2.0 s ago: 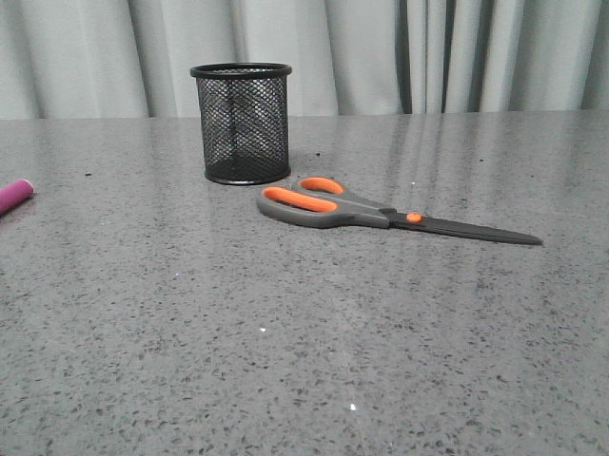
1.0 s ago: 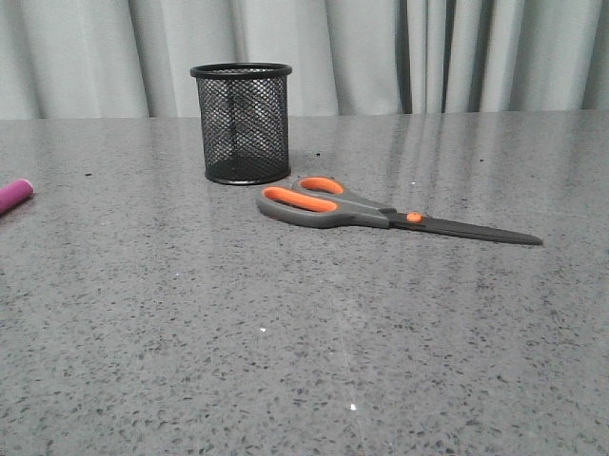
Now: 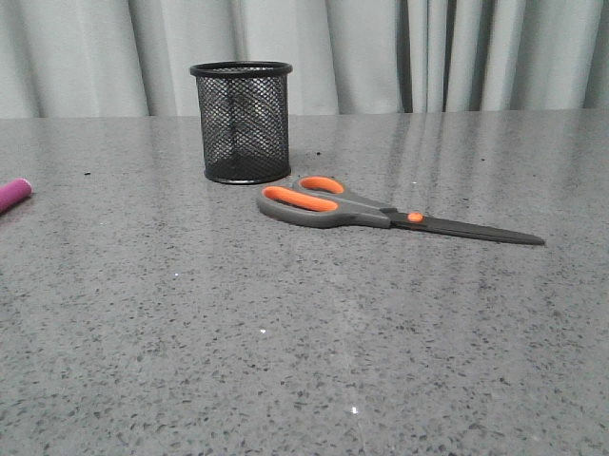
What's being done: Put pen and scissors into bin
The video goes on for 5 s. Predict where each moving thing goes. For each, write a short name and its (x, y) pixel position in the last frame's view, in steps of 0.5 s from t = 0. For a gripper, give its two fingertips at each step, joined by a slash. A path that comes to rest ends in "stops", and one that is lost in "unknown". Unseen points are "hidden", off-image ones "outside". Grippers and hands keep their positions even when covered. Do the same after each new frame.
pink pen: (11, 197) (11, 197) (11, 197) (11, 197) (11, 197) (11, 197) (19, 198) (115, 62) (214, 17) (250, 55) (252, 100)
robot's left gripper: outside outside outside outside outside outside/(5, 203) outside outside outside (268, 11)/(276, 11) outside

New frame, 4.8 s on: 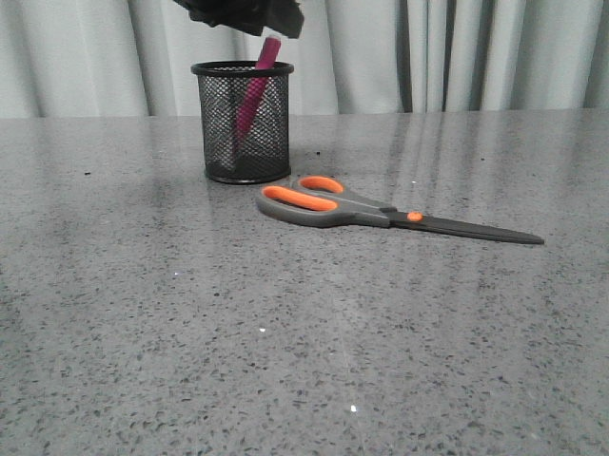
gray and orange scissors: (376, 210) (376, 210) (376, 210) (376, 210) (376, 210) (367, 211) (344, 90) (293, 18) (267, 18) (248, 32) (236, 45)
robot's left gripper: (264, 19)/(291, 21) outside outside outside outside stops
robot's right gripper: outside outside (551, 66)/(599, 58) (399, 141)/(429, 123) (368, 213)/(392, 189) (351, 224)/(370, 202) (343, 152)/(355, 145) outside outside outside (218, 27)/(239, 24)

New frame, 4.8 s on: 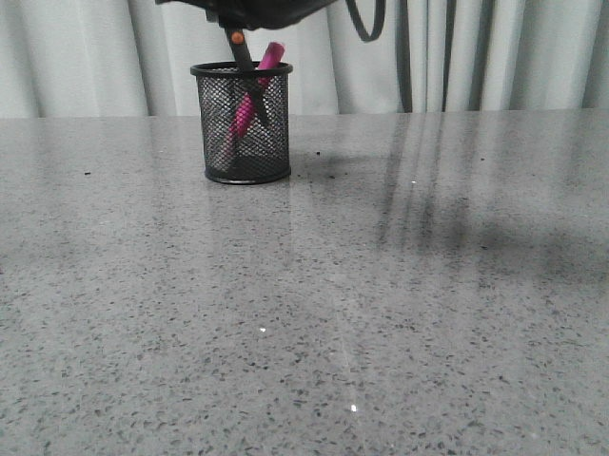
gray and orange scissors: (237, 40) (234, 52) (231, 64) (227, 76) stops
robot's right gripper: (217, 7)/(239, 5) (217, 32)/(238, 29) (208, 26)/(248, 20) outside outside outside stops

